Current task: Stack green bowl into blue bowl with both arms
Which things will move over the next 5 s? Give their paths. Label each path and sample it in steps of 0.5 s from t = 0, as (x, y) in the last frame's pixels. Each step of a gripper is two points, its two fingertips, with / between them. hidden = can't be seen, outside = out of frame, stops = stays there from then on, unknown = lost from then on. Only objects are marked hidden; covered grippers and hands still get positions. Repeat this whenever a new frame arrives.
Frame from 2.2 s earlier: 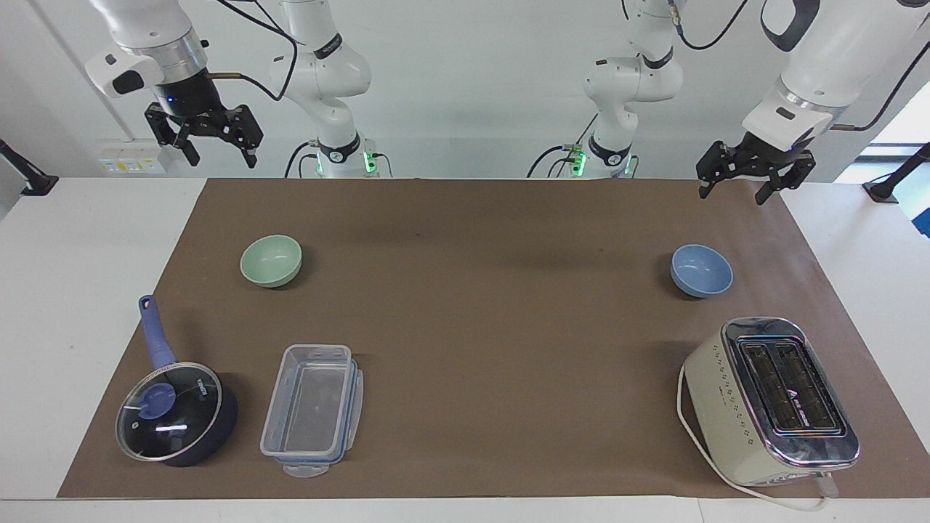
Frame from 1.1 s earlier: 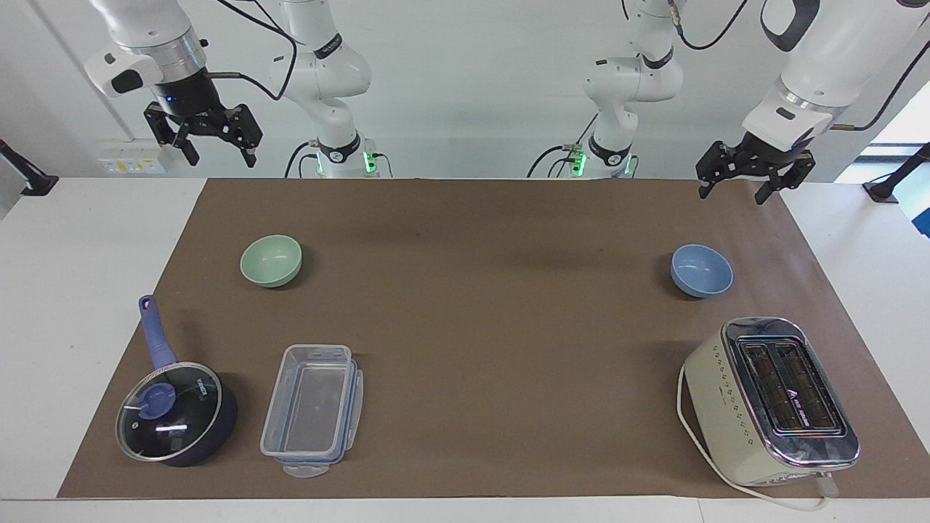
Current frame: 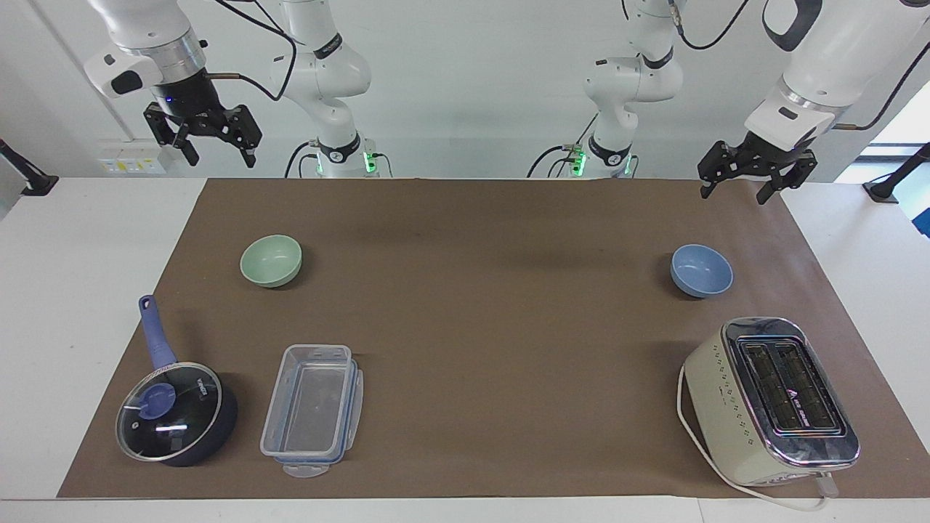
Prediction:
robot's left gripper: (708, 194)/(761, 199) (709, 194)/(762, 199) (710, 194)/(762, 199) (712, 195)/(764, 199) (722, 199)/(773, 203) (737, 213)/(785, 219) (746, 227)/(791, 236) (745, 241)/(785, 252) (745, 252)/(781, 264) (736, 256)/(768, 270) (731, 261)/(763, 273)
robot's right gripper: (197, 162)/(250, 164) (197, 162)/(250, 164) (196, 162)/(249, 164) (196, 161)/(249, 163) (196, 162)/(249, 164) (196, 161)/(249, 163) (196, 161)/(249, 163) (196, 161)/(249, 163) (196, 161)/(249, 163) (199, 163)/(252, 164) (203, 192)/(253, 193)

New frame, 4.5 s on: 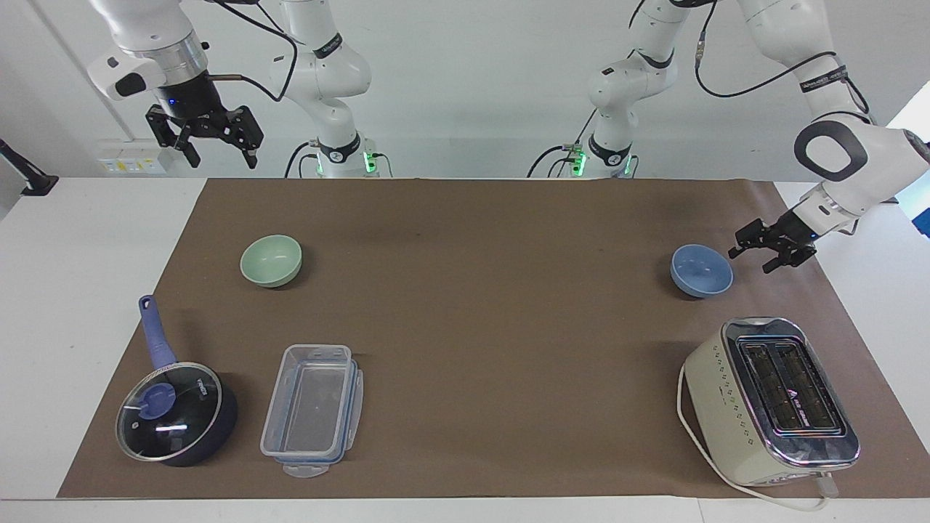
green bowl: (272, 261) (272, 261) (272, 261) (272, 261) (272, 261) (272, 261) (273, 264) (274, 267) (263, 259) (255, 241) (331, 238)
blue bowl: (702, 270) (702, 270) (703, 270) (704, 271) (702, 270) (640, 265) (570, 264) (526, 266) (512, 267) (501, 269) (501, 269)
robot's left gripper: (735, 257)/(767, 270) (730, 261)/(762, 274) (722, 270)/(745, 278) (731, 279)/(733, 280) (727, 276)/(728, 276) (673, 266)/(674, 266) (598, 268)/(599, 269) (546, 266)/(548, 266) (529, 270)/(531, 270) (522, 270)/(537, 271) (559, 255)/(598, 258)
robot's right gripper: (198, 164)/(251, 165) (204, 196)/(255, 197) (222, 248)/(268, 246) (221, 271)/(263, 266) (224, 272)/(263, 267) (228, 272)/(264, 267) (245, 272)/(251, 271) (244, 273)/(246, 272) (228, 264)/(230, 264) (214, 245)/(216, 244) (295, 246)/(298, 246)

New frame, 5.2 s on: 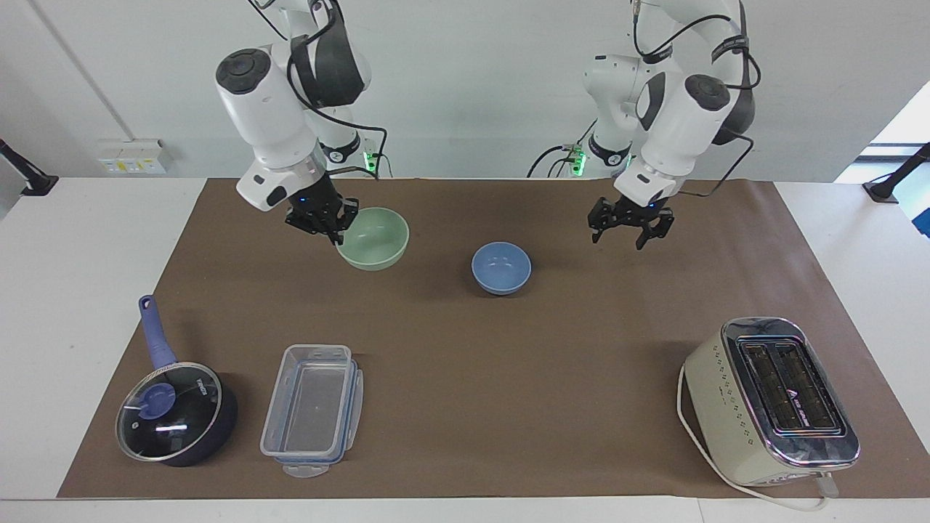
green bowl: (372, 238) (452, 240) (480, 246) (504, 257) stops
robot's left gripper: (593, 243)/(633, 249) (667, 209)/(716, 217) (713, 178)/(768, 187) stops
robot's right gripper: (333, 242)/(336, 242) (421, 241)/(423, 241) (457, 242)/(459, 242) (472, 263)/(474, 263) (472, 256)/(473, 256) (473, 260)/(475, 260) stops

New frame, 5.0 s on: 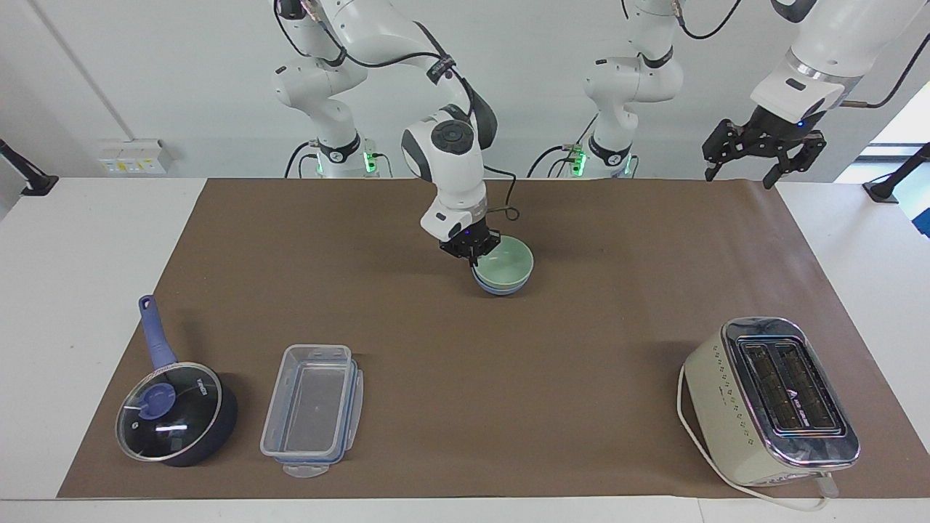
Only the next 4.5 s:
robot's right gripper: (472, 264)/(474, 264) (472, 264)/(474, 264) (461, 264)/(489, 261) (409, 258)/(452, 257) (346, 237)/(392, 242) (292, 196)/(341, 202) (223, 160)/(273, 167) (195, 148)/(247, 152) (201, 158)/(253, 161) (196, 163)/(248, 166)

